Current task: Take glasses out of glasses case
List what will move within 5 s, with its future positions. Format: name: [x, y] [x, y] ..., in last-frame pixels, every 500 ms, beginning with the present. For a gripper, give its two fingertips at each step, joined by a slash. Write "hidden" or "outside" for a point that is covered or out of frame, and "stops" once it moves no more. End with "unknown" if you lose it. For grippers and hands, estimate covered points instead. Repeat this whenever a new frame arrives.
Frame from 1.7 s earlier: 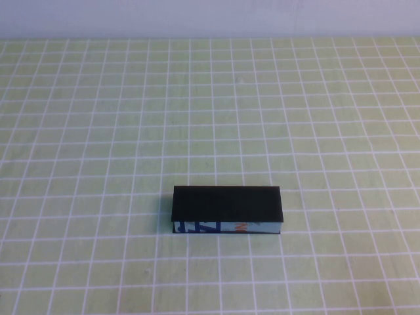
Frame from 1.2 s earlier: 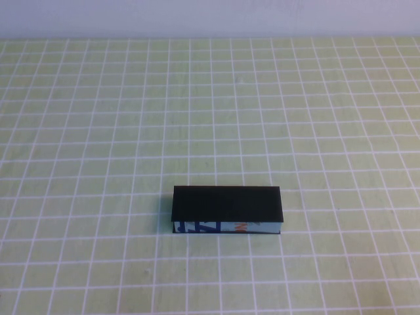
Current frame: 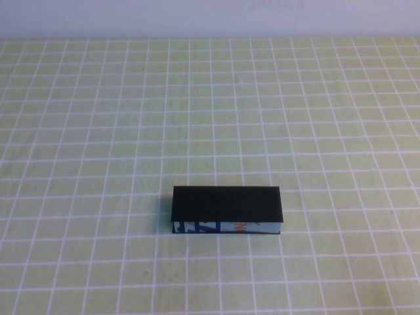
robot's left gripper: outside [42, 227]/[42, 227] [109, 157]/[109, 157] [165, 158]/[165, 158] [188, 171]/[188, 171] [189, 180]/[189, 180] stops
robot's right gripper: outside outside outside outside outside outside [318, 198]/[318, 198] [236, 239]/[239, 230] [221, 218]/[226, 195] [224, 223]/[227, 201] [223, 222]/[225, 200]

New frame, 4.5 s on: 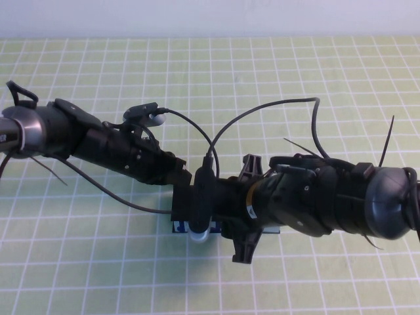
robot's left gripper: [189, 181]/[189, 181] [189, 182]/[189, 182] [189, 181]/[189, 181] [183, 132]/[183, 132] [178, 186]/[178, 186] [182, 203]/[182, 203] [185, 196]/[185, 196] [187, 204]/[187, 204] stops
robot's right gripper: [224, 223]/[227, 201] [223, 222]/[225, 200] [225, 211]/[225, 205] [225, 194]/[225, 192] [225, 190]/[226, 189] [225, 190]/[226, 189] [224, 190]/[224, 189] [222, 190]/[225, 181] [228, 215]/[228, 214] [232, 209]/[232, 209] [230, 162]/[230, 162]

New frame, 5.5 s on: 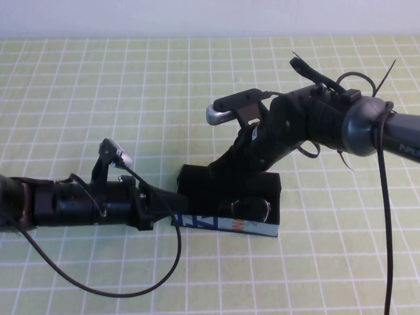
black glasses case with patterned side: [227, 201] [228, 197] [229, 193] [230, 190] [230, 189] [230, 186] [230, 186] [230, 188] [232, 189] [234, 190] [235, 190]
black-framed glasses: [231, 208] [231, 209] [231, 210] [231, 211] [231, 211] [230, 207] [232, 204] [231, 203] [263, 192] [295, 180] [324, 182]
robot's left gripper: [187, 204]/[187, 204] [189, 202]/[189, 202] [187, 159]/[187, 159] [186, 160]/[186, 160] [185, 161]/[185, 161] [184, 162]/[184, 162] [184, 163]/[184, 163] [184, 163]/[184, 163] [184, 163]/[184, 163] [184, 149]/[184, 149] [179, 136]/[179, 136]
robot's right gripper: [233, 172]/[233, 172] [234, 161]/[234, 161] [227, 202]/[232, 191] [227, 214]/[231, 198] [227, 210]/[231, 194] [224, 204]/[228, 188] [225, 209]/[229, 192] [229, 210]/[231, 198] [229, 203]/[229, 201] [246, 174]/[246, 173] [345, 181]/[347, 180]

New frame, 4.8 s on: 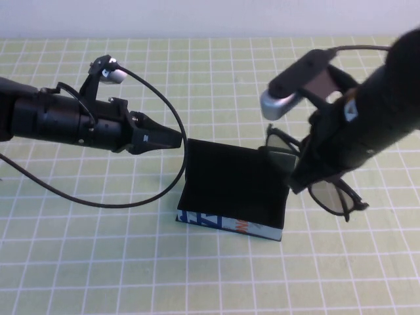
black-framed glasses: [314, 173] [340, 197] [341, 209] [337, 213] stops
robot's left gripper: [180, 141]/[180, 141] [169, 129]/[169, 129] [151, 144]/[151, 144] [130, 113]/[130, 113] [80, 111]/[80, 111] outside outside stops
robot's right gripper: [302, 167]/[303, 166] [347, 191]/[349, 191] [330, 206]/[334, 206] [332, 200]/[353, 200] outside outside outside outside outside outside outside

